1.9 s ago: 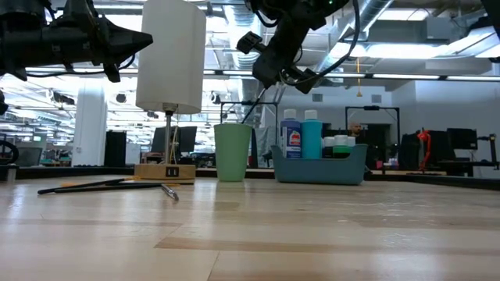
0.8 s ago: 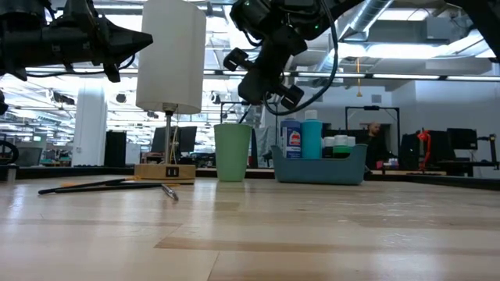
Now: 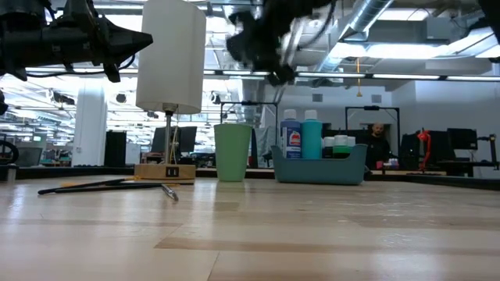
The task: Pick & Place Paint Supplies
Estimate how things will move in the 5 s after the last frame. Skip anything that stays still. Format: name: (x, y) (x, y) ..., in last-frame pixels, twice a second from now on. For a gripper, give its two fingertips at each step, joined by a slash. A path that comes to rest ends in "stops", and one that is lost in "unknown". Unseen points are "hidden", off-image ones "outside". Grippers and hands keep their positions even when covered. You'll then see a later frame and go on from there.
black paintbrush with silver ferrule: (170, 191) (170, 191) (170, 191) (170, 191) (170, 191) (169, 191) (166, 191) (164, 190) (210, 173) (249, 140) (262, 102)
robot's right gripper: (251, 74)/(247, 68) (235, 11)/(239, 8) (204, 40)/(213, 50) (193, 111)/(215, 125) (180, 169)/(207, 173) (170, 171)/(200, 173) (170, 202)/(202, 198) (198, 206)/(208, 204) (269, 191)/(269, 191) (283, 111)/(283, 111) (288, 79)/(288, 79)

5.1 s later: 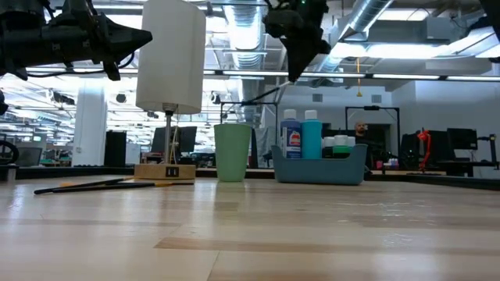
black paintbrush with silver ferrule: (264, 94) (258, 93) (251, 92) (247, 93) (251, 106) (246, 108) (248, 113) (245, 120) (240, 123) (234, 118) hidden
robot's right gripper: (291, 81)/(291, 81) (290, 81)/(290, 81) (278, 72)/(278, 72) (271, 70)/(271, 70) (265, 90)/(265, 90) (261, 86)/(261, 86) (269, 91)/(269, 91) (266, 92)/(266, 92) (258, 106)/(258, 106) (255, 97)/(257, 98) (257, 94)/(263, 98)

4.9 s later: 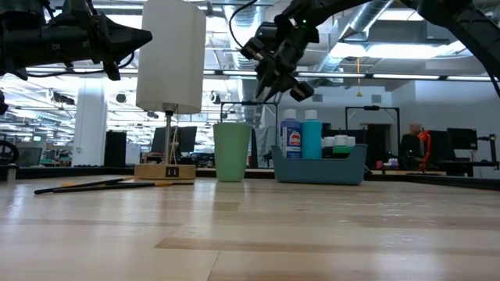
black paintbrush with orange tip: (112, 188) (112, 188) (112, 188) (112, 188) (112, 188) (110, 188) (104, 188) (97, 187) (152, 185) (197, 158) (226, 110)
black paintbrush with orange tip: (86, 185) (86, 185) (86, 185) (86, 185) (86, 185) (88, 185) (100, 184) (112, 183) (117, 181) stops
robot's right gripper: (257, 98)/(262, 102) (228, 22)/(231, 31) (162, 34)/(165, 45) (172, 148)/(173, 148) (163, 175)/(161, 171) (160, 174)/(158, 170) (160, 188)/(159, 184) (167, 190)/(168, 189) (199, 200)/(199, 200) (241, 147)/(241, 147) (259, 100)/(259, 100)

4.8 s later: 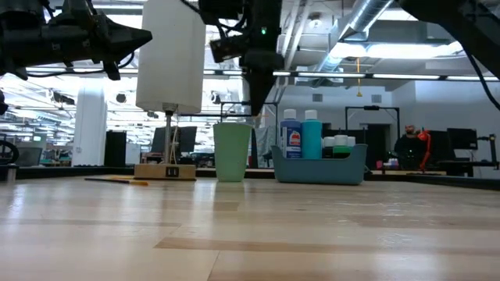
black paintbrush with orange tip: (216, 116) (240, 102) (255, 95) (255, 97) (253, 98) (251, 99) (249, 104) (247, 112) hidden hidden hidden
robot's right gripper: (254, 116)/(254, 116) (271, 88)/(271, 88) (285, 89)/(285, 89) (284, 79)/(284, 79) (278, 68)/(278, 68) (269, 67)/(269, 67) (265, 89)/(265, 89) (265, 92)/(265, 92) (265, 94)/(260, 91) (263, 78)/(259, 71) (211, 40)/(215, 42)

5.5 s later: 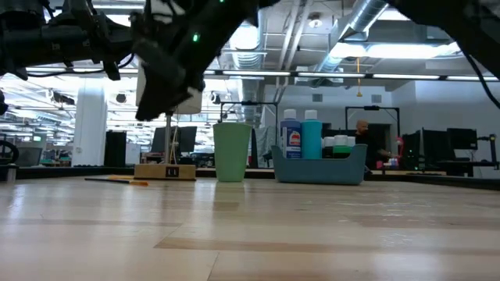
black paintbrush with orange tip: (116, 181) (116, 181) (116, 181) (116, 181) (141, 173) (174, 162) (243, 142) (310, 179) (337, 189) stops
robot's right gripper: (141, 116)/(148, 115) (142, 146)/(149, 145) (137, 179)/(145, 178) (152, 191)/(155, 190) (161, 191)/(161, 191) (214, 140)/(214, 140) (244, 84)/(244, 84) (266, 57)/(266, 57) (322, 95)/(324, 93) (343, 163)/(362, 165) (350, 198)/(372, 197)

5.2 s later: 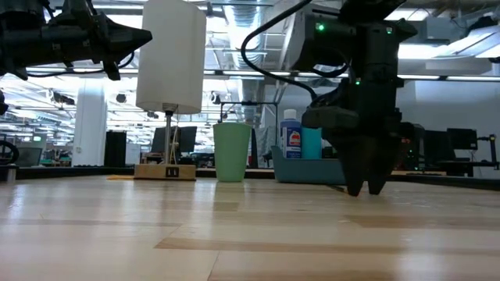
black paintbrush with orange tip: (341, 189) (341, 188) (347, 180) (350, 161) (344, 140) (313, 133) (263, 164) (233, 186) stops
robot's right gripper: (353, 206)/(372, 204) (366, 204)/(366, 204) (388, 187)/(388, 187) (407, 139)/(407, 139) (367, 91)/(367, 91) (320, 78)/(320, 78) (293, 70)/(293, 70) (254, 87)/(255, 88) (186, 126)/(197, 131) (173, 171)/(185, 171) (176, 182)/(187, 180)

